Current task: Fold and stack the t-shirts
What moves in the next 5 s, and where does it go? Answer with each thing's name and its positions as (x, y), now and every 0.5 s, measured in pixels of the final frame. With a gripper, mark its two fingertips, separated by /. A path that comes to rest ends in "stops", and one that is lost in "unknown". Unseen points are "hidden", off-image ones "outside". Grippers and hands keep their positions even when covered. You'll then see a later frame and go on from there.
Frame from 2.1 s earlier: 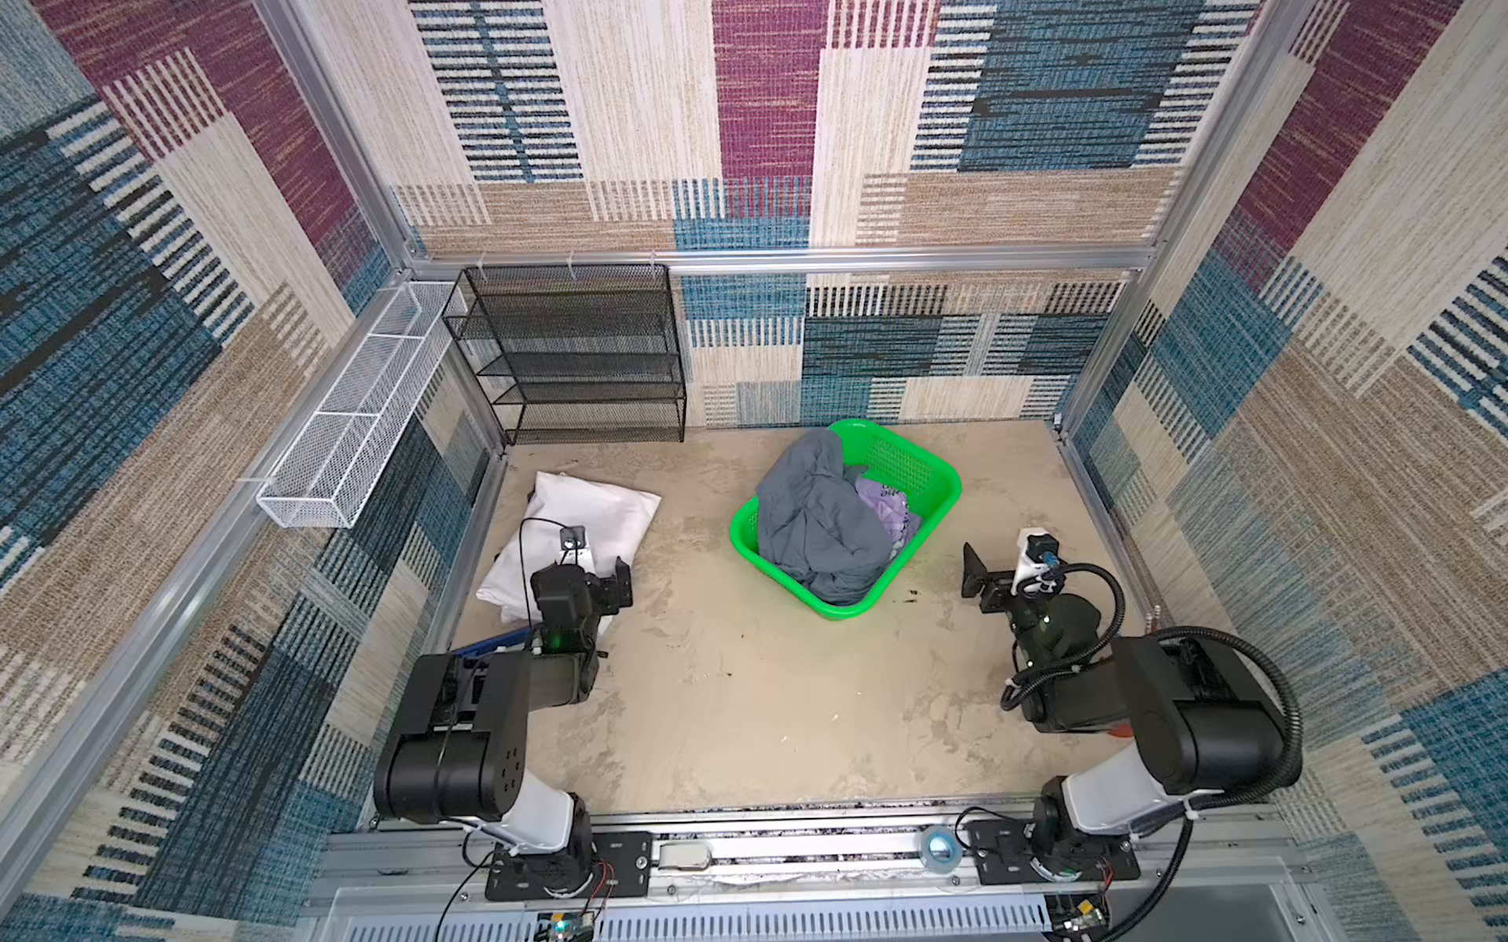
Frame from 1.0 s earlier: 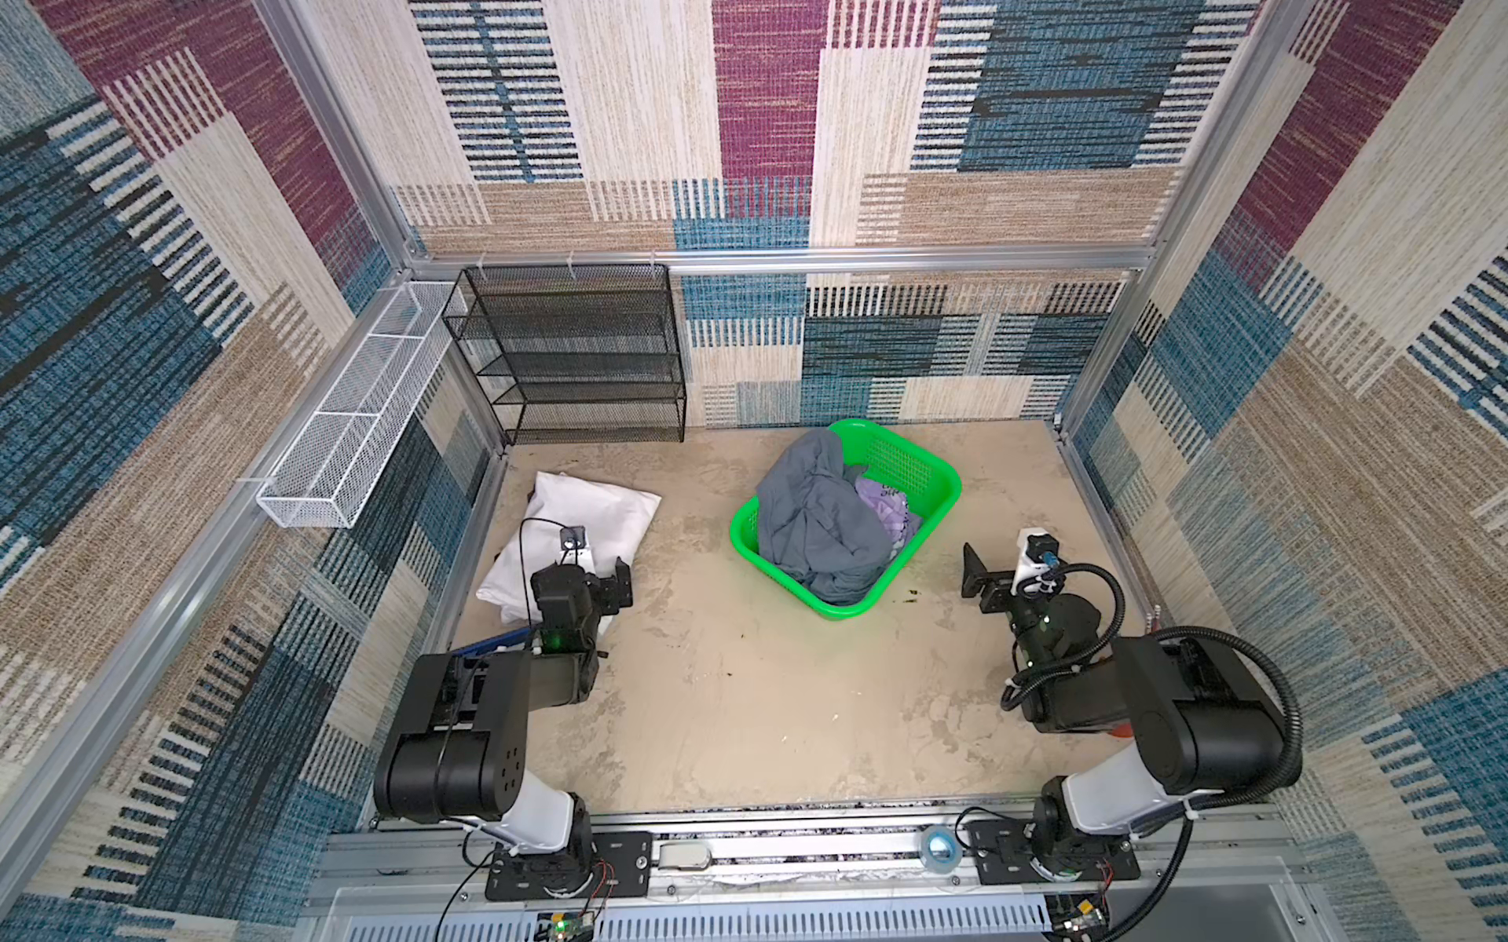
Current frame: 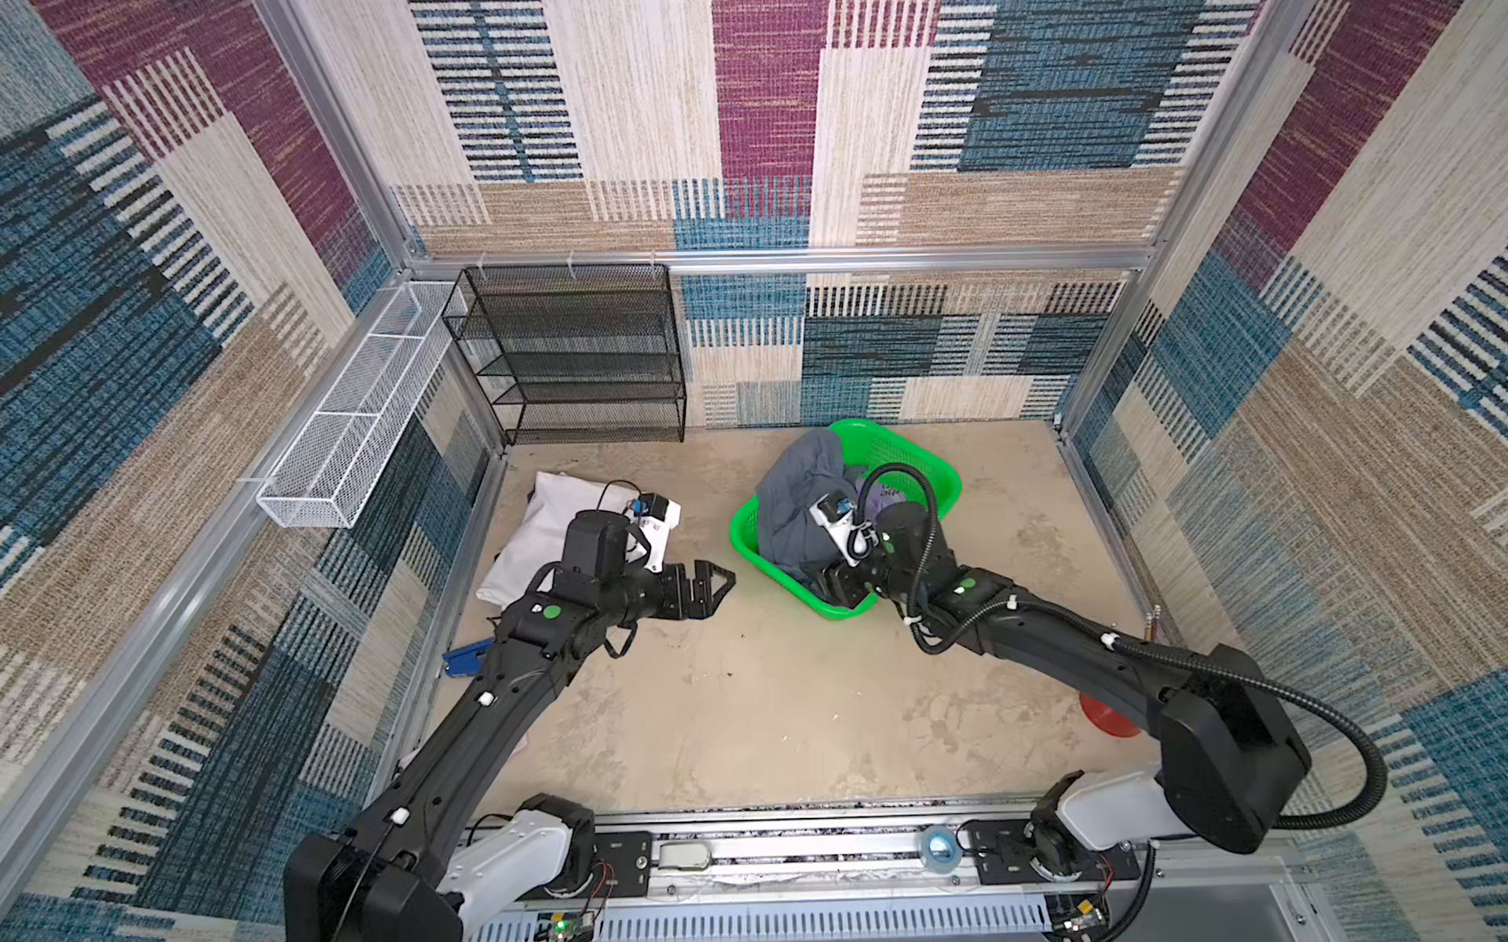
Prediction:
green plastic basket: (846, 516) (846, 516) (863, 506) (943, 465) (992, 452) stops
grey-blue t-shirt: (820, 516) (820, 514) (836, 503) (916, 456) (969, 433) (968, 435) (965, 438) (964, 438) (952, 393) (832, 429) (786, 552)
purple t-shirt: (867, 513) (867, 513) (883, 507) (957, 477) (997, 464) stops
left gripper: (735, 575)/(733, 582) (725, 596)/(724, 603) (717, 609)/(717, 617) (726, 586)/(726, 593) (751, 535)/(751, 542) (764, 534)/(764, 542) (773, 544)/(773, 553) (773, 546)/(773, 553) (773, 527)/(773, 534) (743, 539)/(743, 547) (733, 608)/(733, 617)
right gripper: (825, 577)/(832, 591) (804, 582)/(812, 595) (796, 572)/(805, 583) (841, 503)/(848, 510) (878, 458)/(885, 466) (906, 457)/(914, 466) (948, 457)/(955, 468) (957, 452)/(961, 459) (953, 295)/(952, 304) (830, 339)/(831, 349) (796, 510)/(798, 520)

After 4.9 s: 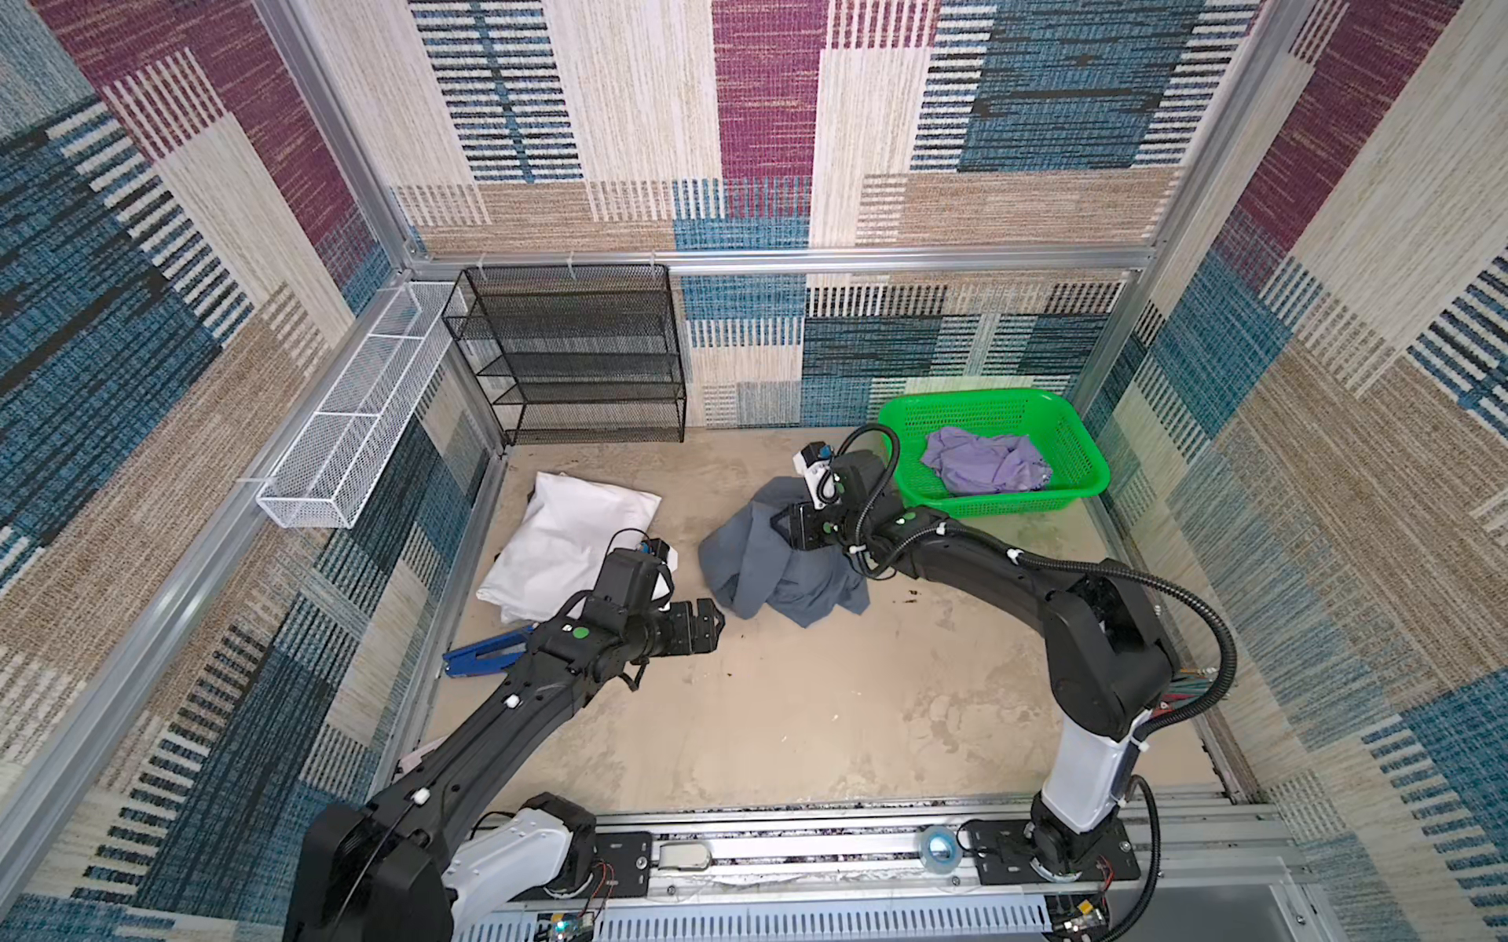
grey-blue t-shirt: (785, 553) (792, 549) (793, 549) (775, 535) (744, 620) (738, 643) (740, 625) (742, 604) (745, 582) (754, 568) (832, 499)
left gripper: (726, 615)/(726, 624) (761, 582)/(761, 591) (766, 546)/(766, 556) (717, 474)/(717, 483) (670, 562)/(672, 569) (672, 589)/(674, 596) (685, 610)/(684, 617) (698, 637)/(694, 643) (712, 664)/(705, 669) (714, 636)/(707, 641) (761, 414)/(761, 424)
right gripper: (778, 518)/(780, 528) (872, 478)/(872, 487) (875, 473)/(875, 482) (859, 520)/(861, 530) (813, 597)/(816, 607) (826, 616)/(830, 631) (832, 614)/(836, 629) (833, 611)/(836, 623) (834, 608)/(836, 617) (862, 551)/(865, 560) (855, 504)/(858, 511)

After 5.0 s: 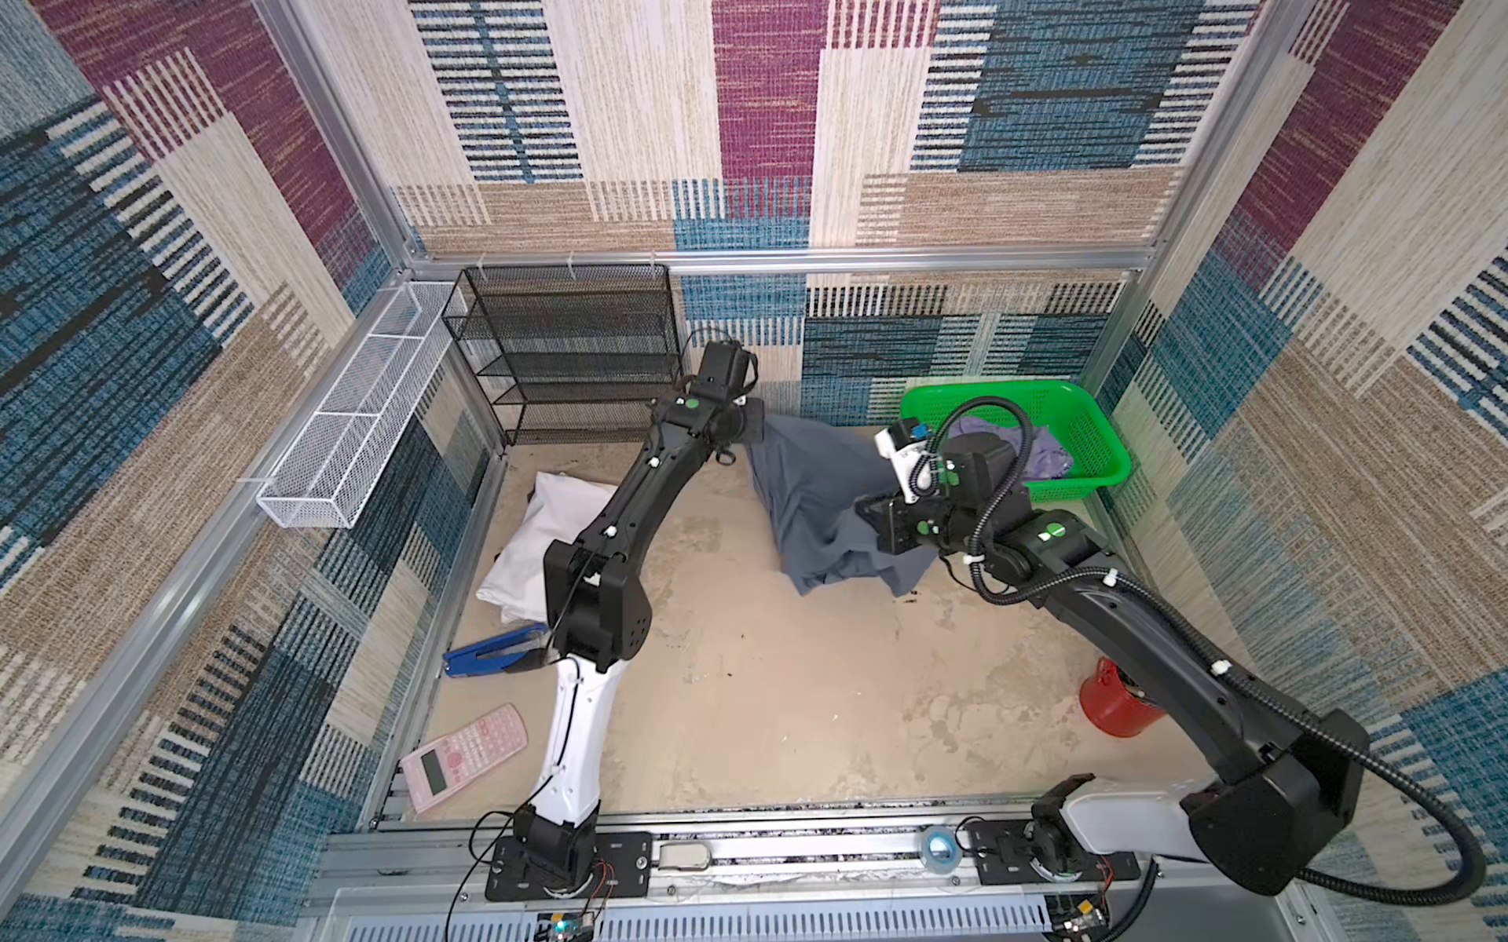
grey-blue t-shirt: (832, 499) (785, 534) (775, 534) (774, 526) (773, 519) (787, 535) (811, 508) (796, 511) (792, 523) stops
left gripper: (761, 414)/(761, 424) (717, 485)/(716, 497) (691, 579)/(692, 592) (712, 559)/(713, 572) (732, 540)/(734, 552) (770, 525)/(772, 535) (767, 463)/(769, 472) (737, 468)/(738, 478) (732, 532)/(732, 541) (716, 476)/(719, 497) (723, 469)/(726, 487)
right gripper: (855, 504)/(858, 511) (724, 527)/(728, 536) (697, 490)/(700, 499) (727, 459)/(729, 467) (756, 429)/(759, 436) (777, 419)/(779, 426) (744, 417)/(747, 424) (731, 370)/(734, 377) (725, 390)/(727, 397) (714, 410)/(716, 417) (709, 407)/(712, 414)

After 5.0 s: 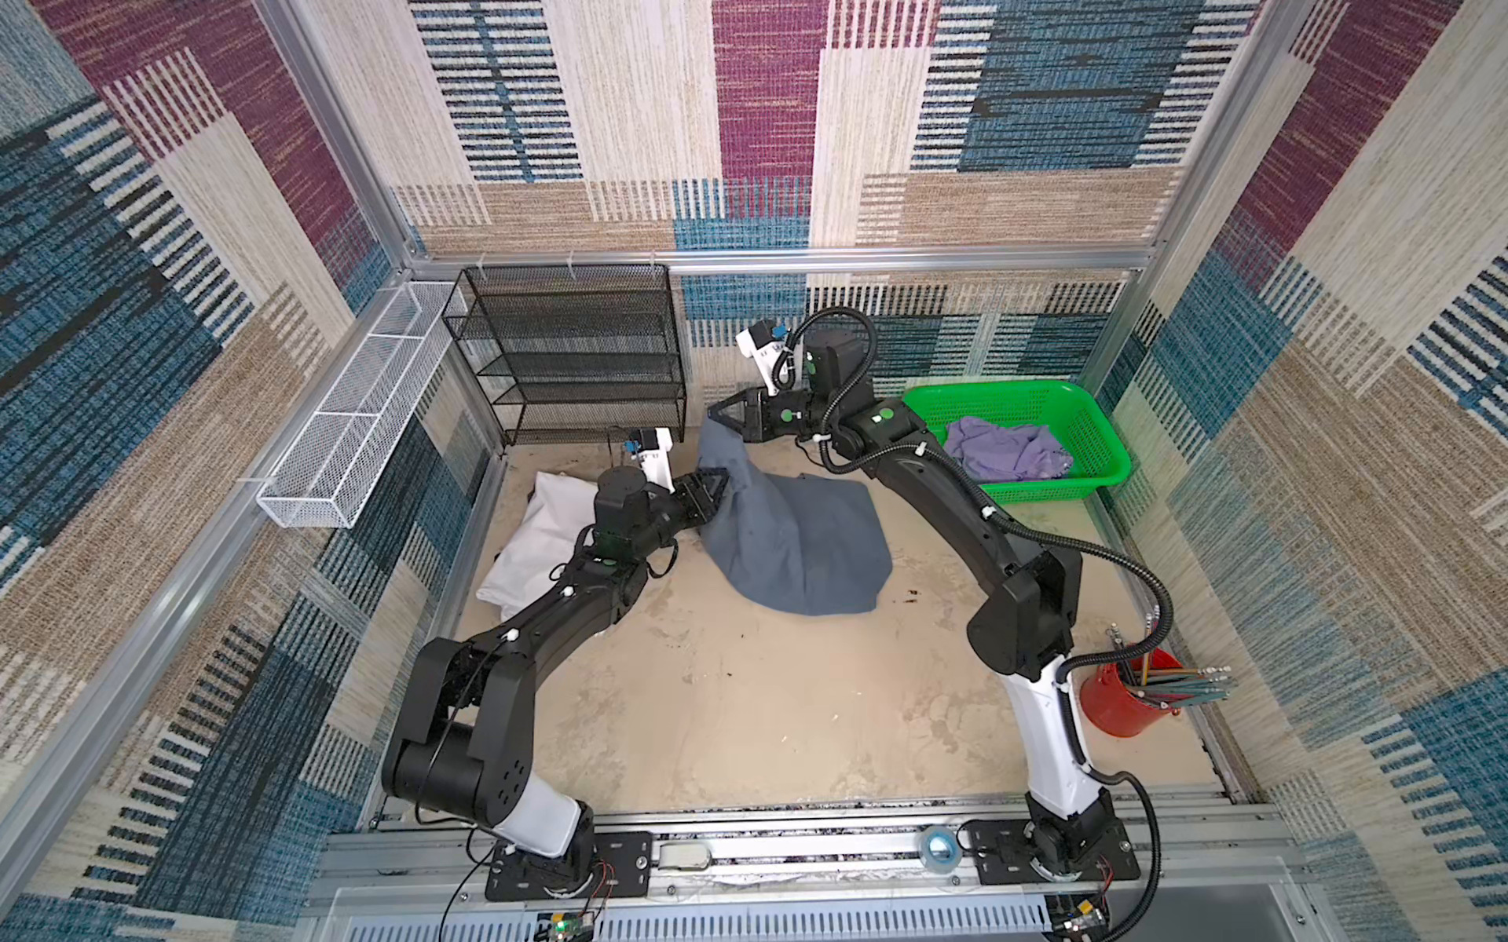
grey-blue t-shirt: (794, 528) (794, 528) (785, 535) (777, 542) (768, 549) (774, 539) (780, 530) (781, 548) (782, 565) (788, 575) (796, 579)
left gripper: (723, 469)/(726, 487) (716, 464)/(719, 471) (684, 495)/(687, 502) (652, 525)/(656, 534) (620, 556)/(624, 565) (626, 539)/(630, 549) (632, 523)/(636, 532) (638, 583)/(641, 593) (645, 643)/(646, 654) (639, 669)/(638, 681) (624, 674)/(622, 685)
right gripper: (709, 407)/(712, 414) (709, 407)/(712, 414) (751, 432)/(753, 440) (792, 456)/(795, 465) (834, 480)/(836, 490) (838, 452)/(840, 462) (841, 424)/(844, 433) (876, 478)/(878, 487) (910, 532)/(912, 541) (931, 551)/(933, 560) (942, 546)/(945, 556)

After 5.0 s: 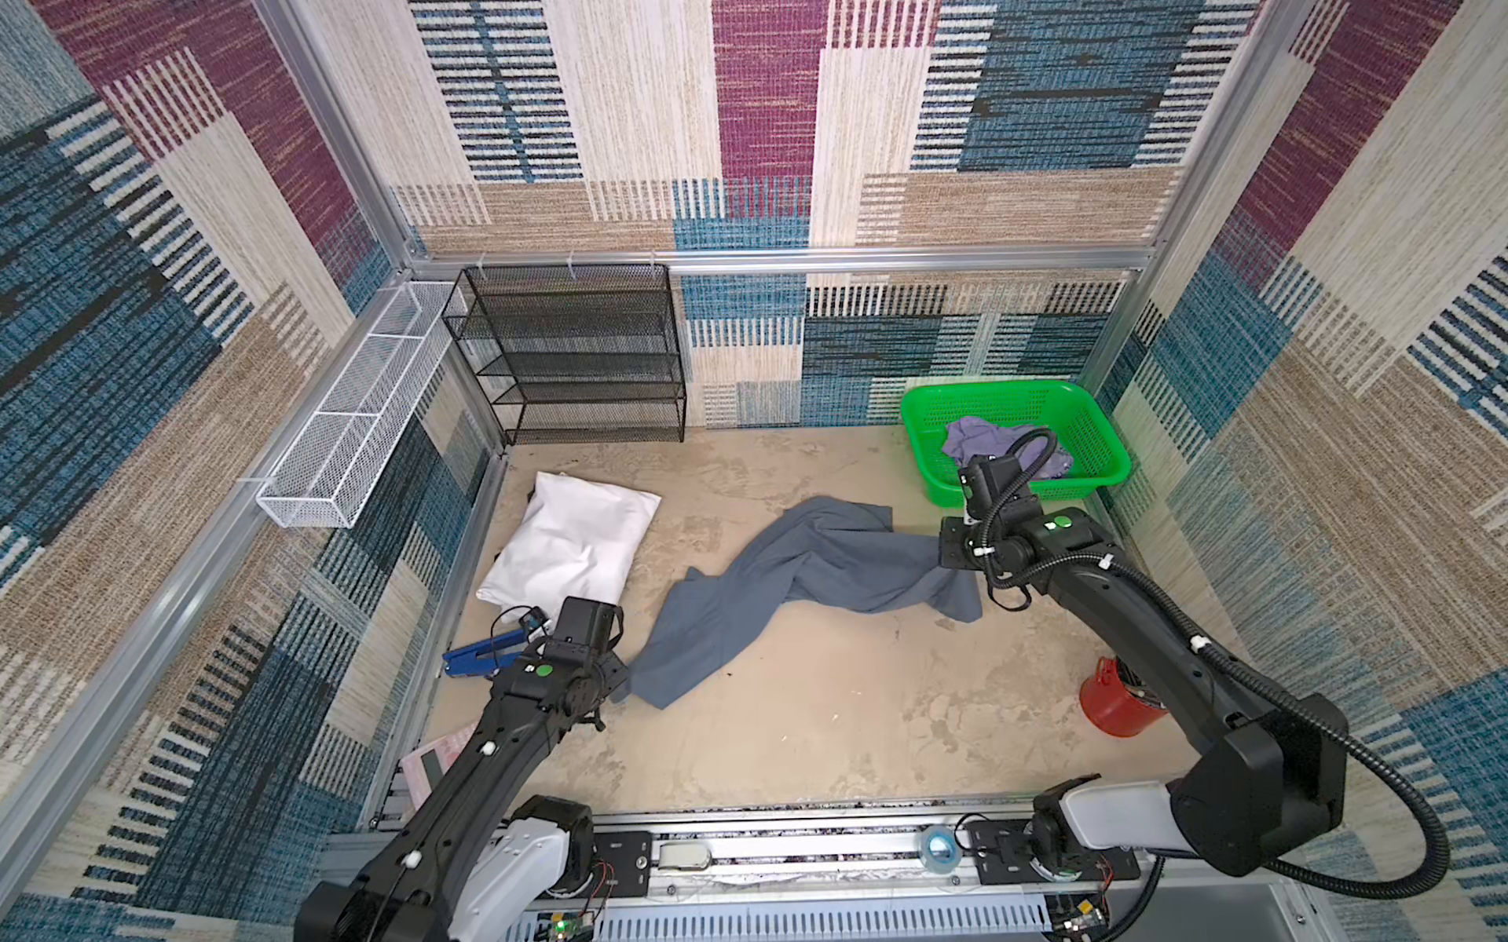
grey-blue t-shirt: (796, 579) (796, 582) (796, 582) (796, 580) (797, 583) (801, 617) (801, 619) (800, 609) (787, 565) (757, 555) (763, 586)
left gripper: (624, 674)/(622, 685) (640, 668)/(631, 690) (650, 674)/(644, 698) (650, 658)/(648, 669) (612, 618)/(610, 627) (582, 633)/(580, 643) (582, 643)/(580, 653) (583, 641)/(581, 650) (584, 614)/(582, 624) (575, 586)/(575, 596) (578, 633)/(577, 642)
right gripper: (942, 546)/(945, 556) (940, 553)/(942, 563) (940, 553)/(942, 563) (942, 550)/(944, 560) (947, 536)/(950, 547) (935, 534)/(940, 549) (875, 540)/(881, 553) (862, 528)/(866, 535) (882, 457)/(884, 467) (901, 461)/(903, 470) (900, 520)/(903, 529)

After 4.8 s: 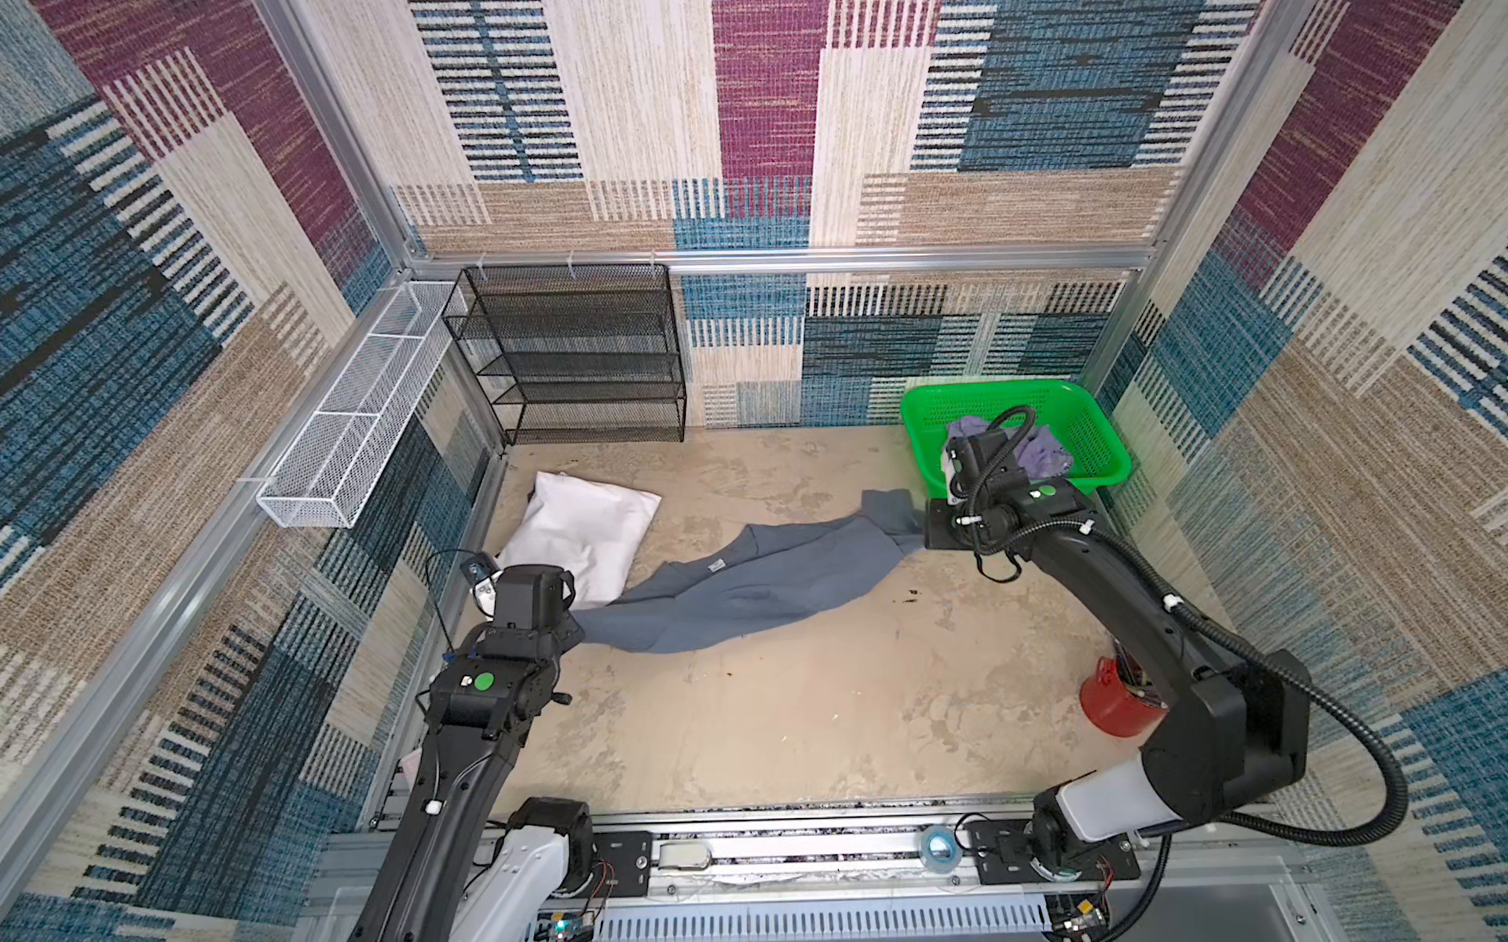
grey-blue t-shirt: (754, 579) (775, 596) (776, 584) (777, 572) (778, 544) (778, 492) (778, 440) (742, 450) (743, 553) (774, 619) (785, 626)
left gripper: (575, 622)/(575, 631) (582, 650)/(580, 659) (581, 638)/(579, 648) (580, 626)/(578, 636) (548, 557)/(545, 565) (469, 400)/(463, 406) (390, 244)/(381, 247) (193, 143)/(178, 144) (360, 238)/(348, 241) (582, 401)/(575, 405) (622, 454)/(615, 456)
right gripper: (924, 523)/(926, 532) (865, 516)/(870, 525) (882, 496)/(886, 505) (899, 476)/(902, 485) (944, 427)/(948, 435) (1032, 336)/(1038, 339) (1120, 244)/(1128, 243) (1244, 192)/(1257, 188) (1111, 313)/(1119, 317) (942, 446)/(944, 455) (903, 470)/(905, 479)

